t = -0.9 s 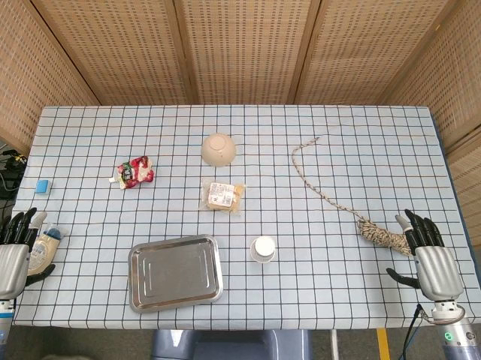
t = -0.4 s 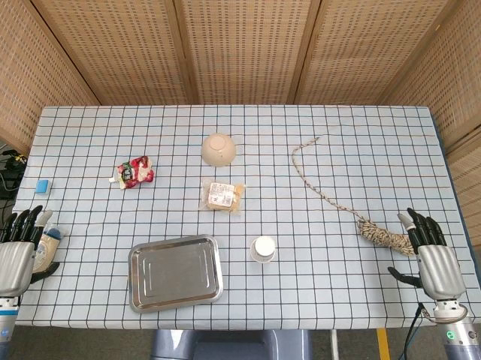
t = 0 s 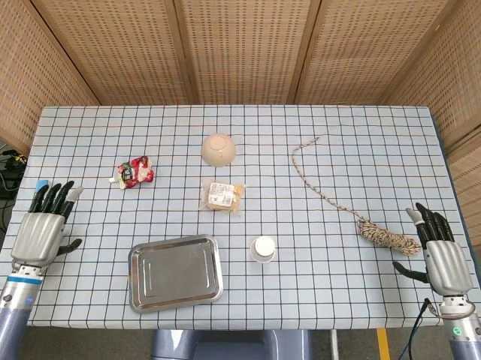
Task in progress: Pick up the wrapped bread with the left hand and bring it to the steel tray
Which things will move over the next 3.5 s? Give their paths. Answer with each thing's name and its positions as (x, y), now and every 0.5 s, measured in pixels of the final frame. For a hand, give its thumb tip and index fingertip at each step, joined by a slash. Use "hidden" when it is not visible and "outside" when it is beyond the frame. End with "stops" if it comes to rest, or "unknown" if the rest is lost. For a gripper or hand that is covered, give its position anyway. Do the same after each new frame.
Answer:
wrapped bread: (222, 196) (222, 196) (222, 196) (222, 196) (220, 198) (213, 201) (192, 252) (193, 276)
left hand: (80, 240)/(82, 188) (144, 214)/(159, 167) (181, 208)/(196, 169) (211, 206)/(227, 174) (219, 209)/(233, 181) (210, 212)/(224, 185) (183, 263)/(201, 236) (174, 283)/(202, 237)
right hand: (394, 263)/(407, 209) (401, 257)/(419, 204) (409, 254)/(428, 202) (415, 251)/(437, 200) (418, 251)/(442, 200) (419, 251)/(442, 200) (408, 254)/(428, 202) (407, 255)/(428, 203)

